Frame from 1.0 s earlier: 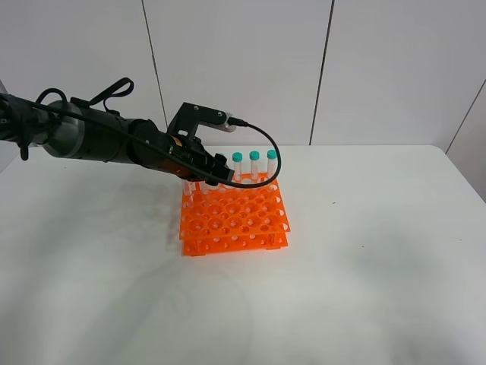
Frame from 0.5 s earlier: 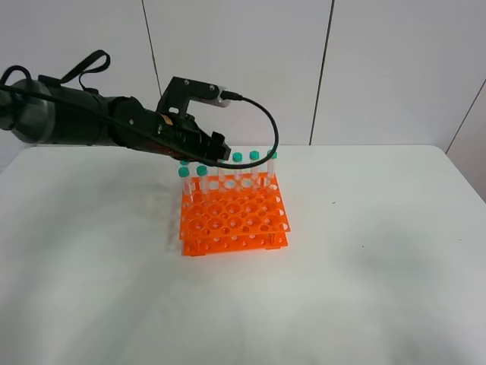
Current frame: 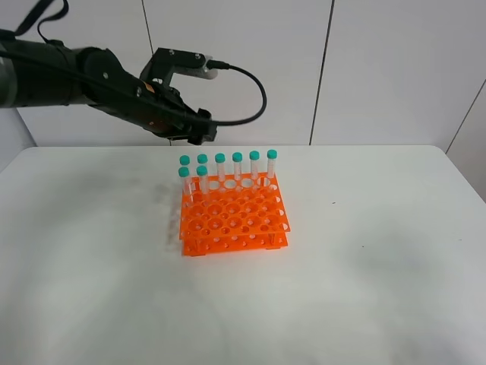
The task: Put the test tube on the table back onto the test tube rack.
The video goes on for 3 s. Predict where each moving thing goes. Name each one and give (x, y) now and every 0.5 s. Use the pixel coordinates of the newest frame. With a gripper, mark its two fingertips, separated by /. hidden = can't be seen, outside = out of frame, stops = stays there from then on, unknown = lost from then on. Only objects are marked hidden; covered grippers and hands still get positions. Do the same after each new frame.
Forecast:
black robot gripper: (195, 144)/(212, 141) (116, 148)/(155, 151) (42, 163)/(93, 161) (12, 175)/(67, 174) (0, 203)/(43, 202) outside outside

